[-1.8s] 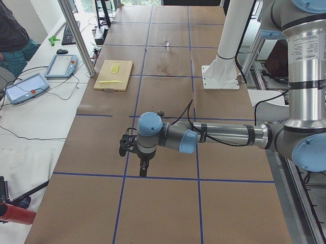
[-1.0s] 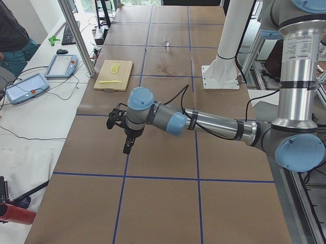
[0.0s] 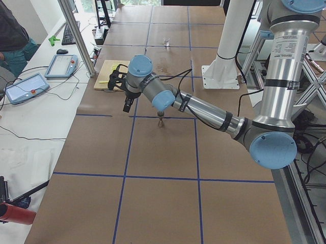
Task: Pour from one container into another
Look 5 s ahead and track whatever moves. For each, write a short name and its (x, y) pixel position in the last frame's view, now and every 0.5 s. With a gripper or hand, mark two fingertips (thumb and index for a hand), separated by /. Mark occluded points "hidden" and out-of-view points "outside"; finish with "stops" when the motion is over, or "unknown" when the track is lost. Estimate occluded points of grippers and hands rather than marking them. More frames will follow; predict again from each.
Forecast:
robot's left gripper: (127, 110)/(132, 94) (126, 108)/(132, 94) (132, 106)/(138, 92) (154, 105)/(157, 91) (168, 112)/(167, 98) (175, 116)/(173, 103) (173, 120)/(171, 108) (170, 122)/(169, 111) (170, 123)/(168, 112) (168, 124)/(167, 113) (166, 125)/(164, 114)
robot's right gripper: (162, 2)/outside (162, 2)/outside (162, 2)/outside (162, 2)/outside (162, 2)/outside (162, 2)/(163, 0) (162, 2)/(163, 0) (162, 2)/outside (160, 4)/(162, 2) (162, 14)/(164, 11) (163, 19)/(165, 16)

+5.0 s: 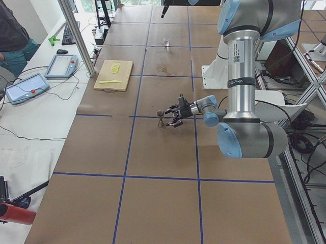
metal jigger: (161, 118) (161, 118) (161, 118) (161, 118) (161, 118) (161, 118) (160, 118) (160, 118) (159, 118) (159, 106) (159, 92)
robot's left gripper: (166, 125)/(164, 114) (161, 125)/(160, 114) (158, 124)/(156, 114) (155, 124)/(154, 115) (154, 124)/(153, 116) (154, 126)/(153, 118) (155, 125)/(154, 118) (155, 124)/(154, 118) (154, 122)/(154, 120) (154, 119)/(154, 116) (154, 99)/(154, 97)
robot's right gripper: (163, 19)/(165, 16) (163, 21)/(165, 17) (163, 21)/(165, 17) (164, 21)/(165, 18) (164, 22)/(166, 18) (164, 22)/(166, 18) (164, 22)/(166, 18) (164, 22)/(166, 18) (165, 22)/(166, 18) (166, 24)/(168, 20) (167, 28)/(168, 24)

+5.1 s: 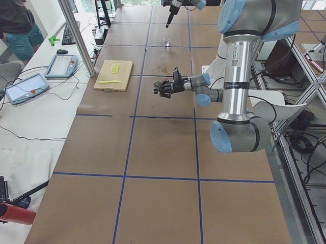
metal jigger: (159, 88) (159, 76) (158, 64) (158, 55) (159, 50) stops
robot's left gripper: (154, 91)/(154, 89) (155, 69)/(156, 66) (155, 64)/(156, 62) (155, 56)/(156, 54) (156, 52)/(157, 50) (155, 52)/(157, 50) (155, 54)/(157, 52) stops
robot's right gripper: (167, 29)/(169, 25) (168, 30)/(169, 26) (168, 30)/(169, 26) (168, 30)/(169, 26) (168, 32)/(170, 28) (172, 36)/(173, 31) (172, 39)/(173, 33) (172, 42)/(172, 36) (170, 45)/(171, 38) (169, 45)/(170, 38) (168, 48)/(169, 41)

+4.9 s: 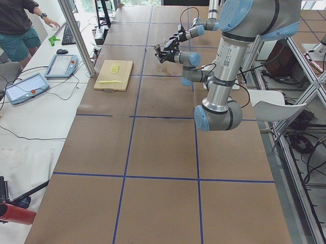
metal jigger: (159, 52) (159, 52) (159, 52) (159, 52) (159, 52) (159, 52) (159, 52) (159, 53) (159, 54) (161, 56) (163, 58)
small clear glass cup: (167, 43) (167, 43) (167, 43) (167, 43) (167, 43) (166, 43) (166, 41) (165, 39) (164, 36) (161, 36) (157, 36)
human hand (with wristwatch) on the right: (52, 27)/(60, 27) (53, 28)/(59, 28) (54, 29)/(59, 28) (38, 34)/(42, 33) (24, 37)/(29, 37) outside outside outside outside outside (17, 72)/(21, 73)
robot's left gripper: (156, 55)/(157, 53) (156, 55)/(157, 53) (156, 55)/(158, 54) (156, 55)/(158, 54) (156, 55)/(158, 54) (156, 55)/(158, 54) (156, 56)/(158, 54) (156, 56)/(158, 54) (156, 57)/(158, 55) (159, 58)/(160, 57) (161, 62)/(162, 60)
robot's right gripper: (169, 47)/(169, 41) (168, 47)/(169, 41) (166, 46)/(167, 40) (166, 46)/(167, 40) (166, 46)/(167, 40) (165, 46)/(166, 42) (165, 44)/(165, 41) (164, 42)/(164, 39) (162, 39)/(162, 35) (159, 38)/(157, 34) (156, 40)/(154, 35)

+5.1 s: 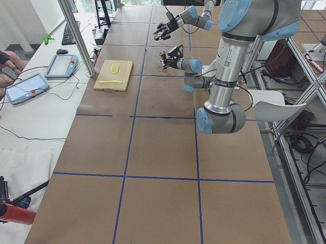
robot's left gripper: (161, 62)/(163, 60) (164, 61)/(166, 60) (167, 59)/(169, 57) (165, 56)/(167, 55) (161, 56)/(162, 55) stops

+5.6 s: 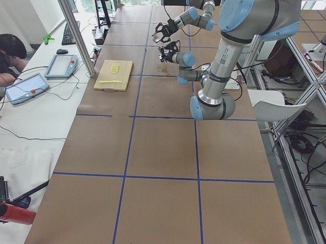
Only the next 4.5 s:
human hand (with wristwatch) on the right: outside outside (31, 56)/(35, 55) (25, 63)/(29, 62) (18, 70)/(22, 70) (16, 73)/(20, 73) (14, 75)/(18, 76) stops

